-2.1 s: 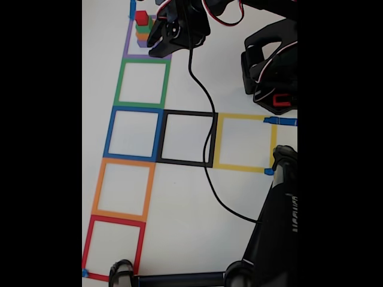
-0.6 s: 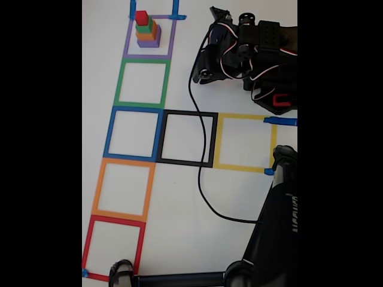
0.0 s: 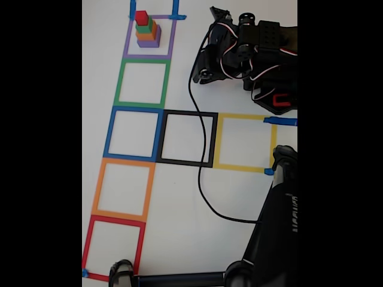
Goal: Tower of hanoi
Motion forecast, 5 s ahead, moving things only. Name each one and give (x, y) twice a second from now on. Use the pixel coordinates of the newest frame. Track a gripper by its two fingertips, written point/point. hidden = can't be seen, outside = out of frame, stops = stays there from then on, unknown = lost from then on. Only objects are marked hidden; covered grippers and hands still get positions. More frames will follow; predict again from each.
black robot gripper: (197, 83)/(194, 80) (197, 83)/(194, 80) (197, 83)/(194, 80) (197, 83)/(194, 80) (197, 83)/(194, 80) (197, 83)/(194, 80) (190, 72)/(187, 69) (180, 60)/(179, 56) (171, 47)/(171, 43) (151, 1)/(153, 0) (155, 2)/(163, 0)

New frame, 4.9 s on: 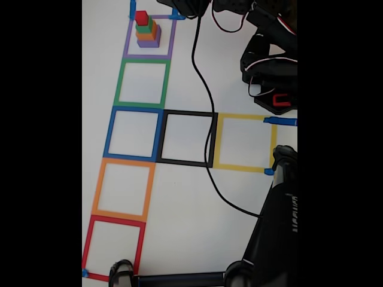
black robot gripper: (157, 1)/(163, 0) (146, 8)/(162, 0) (142, 21)/(157, 1) (142, 34)/(156, 7) (135, 26)/(149, 0) (132, 28)/(147, 2) (131, 29)/(145, 5) (132, 28)/(145, 7) (134, 27)/(145, 9) (136, 24)/(144, 10) (135, 21)/(143, 10)

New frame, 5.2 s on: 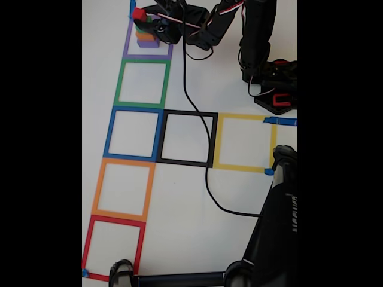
small red cube: (139, 15) (124, 6) hidden hidden (137, 45) (145, 66) (150, 74) (145, 75) stops
black robot gripper: (135, 21)/(142, 10) (120, 14)/(126, 2) outside outside (134, 53)/(137, 40) (143, 74)/(145, 59) (147, 80)/(149, 67) (142, 82)/(144, 69) (139, 82)/(141, 70) (139, 83)/(141, 70) (135, 83)/(139, 65)

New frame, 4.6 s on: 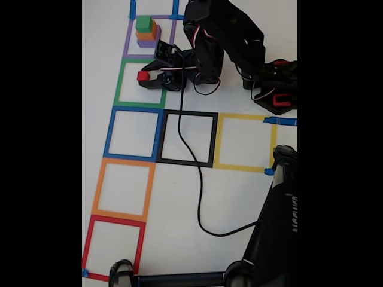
black robot gripper: (139, 84)/(141, 70) (135, 83)/(138, 63) (136, 52)/(138, 44) (148, 5)/(151, 0) (150, 5)/(158, 0) (151, 6)/(164, 0) (142, 15)/(157, 0) (135, 21)/(150, 0) (136, 31)/(151, 6) (136, 37)/(150, 10) (134, 38)/(148, 13)

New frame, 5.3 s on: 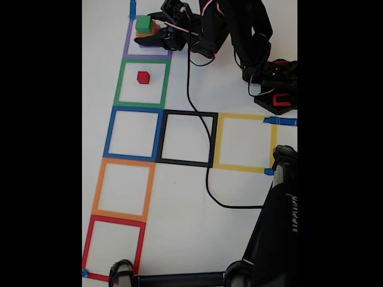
green cube: (144, 25) (144, 24) (144, 24) (141, 25) (141, 24) (154, 16) (158, 50) (140, 97) (142, 112) (139, 120) (137, 125)
black robot gripper: (134, 40)/(147, 16) (136, 36)/(146, 16) (138, 32)/(146, 16) (136, 33)/(144, 16) (137, 33)/(145, 14) (153, 29)/(159, 4) (160, 63)/(156, 37) (141, 108)/(138, 87) (142, 122)/(139, 103) (139, 129)/(136, 111) (138, 134)/(135, 117)

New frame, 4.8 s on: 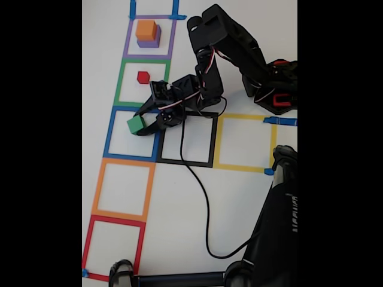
black robot gripper: (137, 134)/(134, 116) (139, 135)/(136, 118) (141, 137)/(136, 118) (137, 135)/(131, 113) (133, 107)/(130, 93) (150, 61)/(149, 52) (169, 34)/(170, 24) (164, 47)/(169, 26) (150, 68)/(158, 37) (144, 77)/(151, 46) (139, 86)/(145, 55)

